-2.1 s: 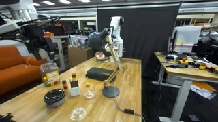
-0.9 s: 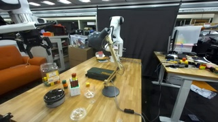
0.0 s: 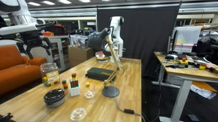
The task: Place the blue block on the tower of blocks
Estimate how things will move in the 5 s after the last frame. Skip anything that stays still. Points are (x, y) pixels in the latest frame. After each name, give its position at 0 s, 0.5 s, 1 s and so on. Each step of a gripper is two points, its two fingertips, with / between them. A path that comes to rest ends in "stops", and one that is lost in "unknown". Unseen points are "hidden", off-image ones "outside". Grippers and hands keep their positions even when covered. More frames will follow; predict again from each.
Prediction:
gripper: (50, 55)/(34, 59) (49, 60)/(34, 63) (52, 62)/(38, 65) (49, 67)/(35, 69) (52, 76)/(39, 76) (52, 76)/(39, 76) (56, 82)/(45, 81) (56, 87)/(46, 85) (54, 90)/(43, 87) (53, 93)/(43, 90) (51, 93)/(45, 92)

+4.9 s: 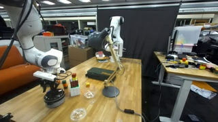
blue block: hidden (48, 91) (56, 81) (60, 77) (65, 73) (65, 73) (64, 74) (63, 75) (63, 74) (63, 75) (63, 78)
gripper: (51, 94)/(45, 92) (50, 92)/(48, 91) (58, 81)/(55, 81) (65, 73)/(63, 73) (68, 72)/(65, 73) (67, 73)/(64, 73) (65, 75)/(63, 75) (66, 75)/(63, 75) (66, 75)/(63, 75) (65, 76)/(63, 76) (65, 78)/(63, 79)

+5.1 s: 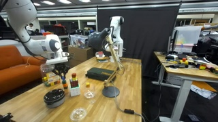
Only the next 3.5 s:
gripper: (65, 78)/(63, 79) (65, 78)/(63, 79) (65, 79)/(63, 80) (65, 79)/(63, 79) (66, 78)/(64, 79) (66, 79)/(63, 80) (69, 77)/(61, 79) (69, 73)/(59, 75)

